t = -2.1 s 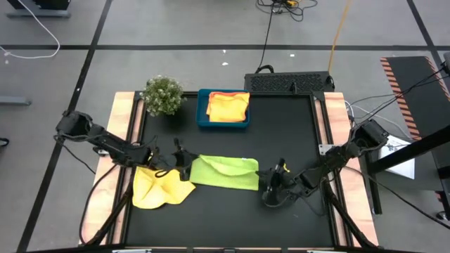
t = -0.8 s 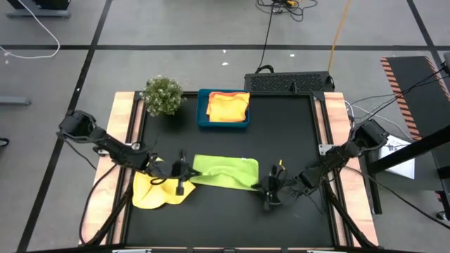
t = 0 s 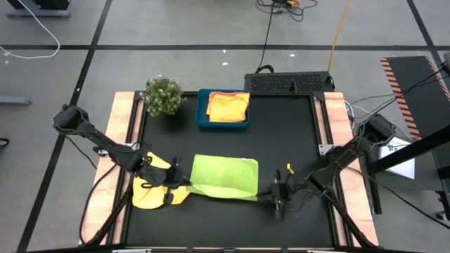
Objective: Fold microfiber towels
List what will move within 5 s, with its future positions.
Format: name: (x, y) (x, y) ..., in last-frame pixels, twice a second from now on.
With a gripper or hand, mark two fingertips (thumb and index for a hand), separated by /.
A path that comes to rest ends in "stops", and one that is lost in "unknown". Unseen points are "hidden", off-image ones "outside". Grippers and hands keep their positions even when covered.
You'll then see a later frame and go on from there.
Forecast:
left gripper: (192, 183)/(192, 185) (193, 169)/(193, 171) (194, 160)/(194, 162) (195, 152)/(196, 156) (193, 140)/(195, 150) (190, 125)/(193, 141) (190, 112)/(193, 130) (199, 114)/(198, 131) (207, 122)/(207, 136) (212, 138)/(213, 149) (217, 154)/(217, 164)
right gripper: (256, 195)/(256, 196) (257, 174)/(257, 176) (258, 166)/(258, 168) (258, 159)/(258, 164) (261, 148)/(260, 158) (268, 133)/(262, 144) (268, 117)/(262, 131) (263, 112)/(259, 122) (255, 125)/(251, 133) (253, 135)/(251, 143) (252, 143)/(254, 153)

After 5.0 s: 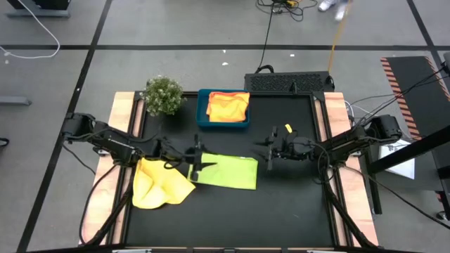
lime green microfiber towel: (223, 171) (223, 171) (223, 171) (223, 171) (223, 171) (223, 171) (223, 171) (225, 164) (227, 159) stops
left gripper: (217, 154)/(217, 164) (218, 161)/(217, 170) (205, 178)/(198, 187) (200, 181)/(196, 189) (196, 183)/(193, 191) (206, 179)/(213, 186) (196, 179)/(202, 183) (195, 177)/(198, 181) (193, 178)/(194, 184) (190, 179)/(189, 188) (189, 179)/(188, 189)
right gripper: (252, 143)/(254, 153) (250, 145)/(252, 157) (251, 166)/(251, 174) (243, 170)/(243, 179) (236, 174)/(235, 183) (245, 171)/(243, 179) (247, 176)/(245, 180) (248, 167)/(248, 170) (240, 164)/(239, 170) (221, 175)/(222, 184) (216, 176)/(217, 184)

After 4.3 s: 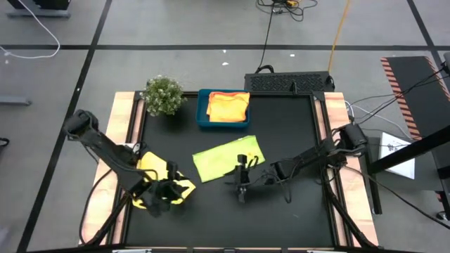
left gripper: (191, 179)/(190, 188) (189, 179)/(189, 189) (188, 180)/(187, 189) (188, 180)/(187, 190) (188, 181)/(186, 190) (188, 181)/(186, 190) (187, 184)/(186, 193) (189, 184)/(188, 193) (194, 181)/(194, 189) (200, 171)/(199, 181) (205, 171)/(204, 180)
right gripper: (224, 174)/(224, 183) (218, 175)/(219, 184) (212, 176)/(214, 185) (209, 175)/(209, 184) (206, 173)/(205, 183) (208, 170)/(204, 181) (209, 174)/(204, 181) (206, 178)/(204, 185) (209, 179)/(208, 182) (218, 173)/(218, 175) (223, 169)/(223, 171)

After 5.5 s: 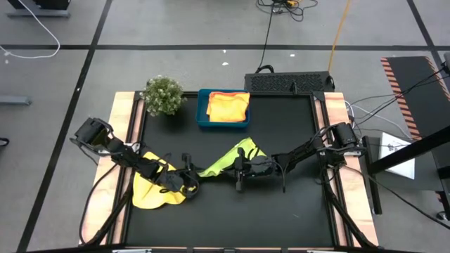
lime green microfiber towel: (234, 160) (236, 160) (234, 168) (233, 174) (233, 174) (233, 175) (233, 176) (231, 181) stops
left gripper: (205, 169)/(204, 178) (203, 173)/(203, 175) (208, 178)/(208, 180) (212, 181)/(212, 183) (213, 177)/(213, 178) (211, 178)/(211, 180) (209, 180)/(209, 181) (205, 188)/(205, 189) (209, 185)/(209, 186) (215, 176)/(215, 178) (221, 164)/(221, 165)
right gripper: (223, 169)/(223, 170) (222, 169)/(221, 174) (227, 181)/(227, 190) (229, 191)/(228, 202) (219, 192)/(219, 202) (220, 195)/(218, 203) (220, 198)/(218, 204) (221, 207)/(220, 209) (230, 200)/(230, 202) (240, 190)/(239, 192) (245, 180)/(244, 182)

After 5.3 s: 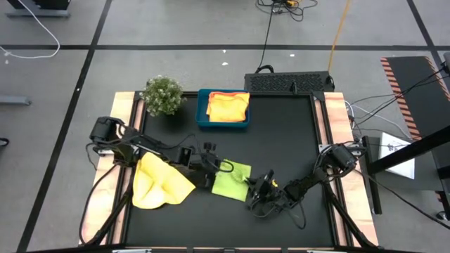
left gripper: (222, 161)/(222, 162) (217, 168)/(218, 173) (215, 175)/(219, 185) (215, 177)/(222, 189) (214, 182)/(221, 190) (217, 184)/(224, 191) (223, 183)/(224, 184) stops
right gripper: (246, 179)/(244, 181) (250, 170)/(246, 176) (251, 166)/(247, 173) (249, 167)/(245, 175) (249, 167)/(245, 175) (249, 168)/(245, 176) (249, 168)/(245, 176) (238, 185)/(239, 196) (235, 187)/(237, 199) (235, 186)/(236, 197) (235, 187)/(235, 195)

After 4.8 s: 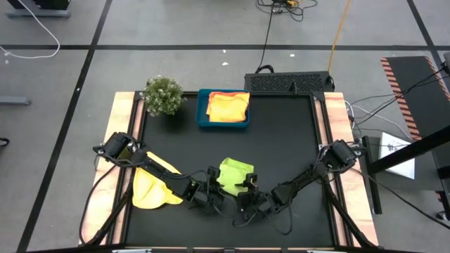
lime green microfiber towel: (234, 178) (234, 177) (226, 162) (224, 122) (225, 110) (226, 98) (227, 91) (228, 89) (229, 98) (229, 106) (229, 110)
left gripper: (223, 185)/(224, 186) (221, 184)/(223, 186) (215, 162)/(215, 164) (214, 126)/(214, 128) (217, 110)/(217, 112) (220, 94)/(220, 96) (220, 83)/(220, 85) (220, 79)/(220, 81) (221, 93)/(221, 95) (217, 101)/(217, 107) (204, 105)/(203, 117)
right gripper: (235, 185)/(235, 196) (236, 190)/(236, 194) (233, 166)/(233, 168) (232, 126)/(232, 127) (233, 111)/(233, 113) (233, 96)/(233, 98) (235, 87)/(235, 89) (237, 84)/(237, 86) (236, 96)/(236, 98) (235, 103)/(234, 110) (239, 109)/(235, 119)
hand on the left: outside outside outside outside outside (188, 249)/(179, 246) (185, 243)/(178, 239) (185, 237)/(179, 233) (188, 241)/(179, 239) outside outside

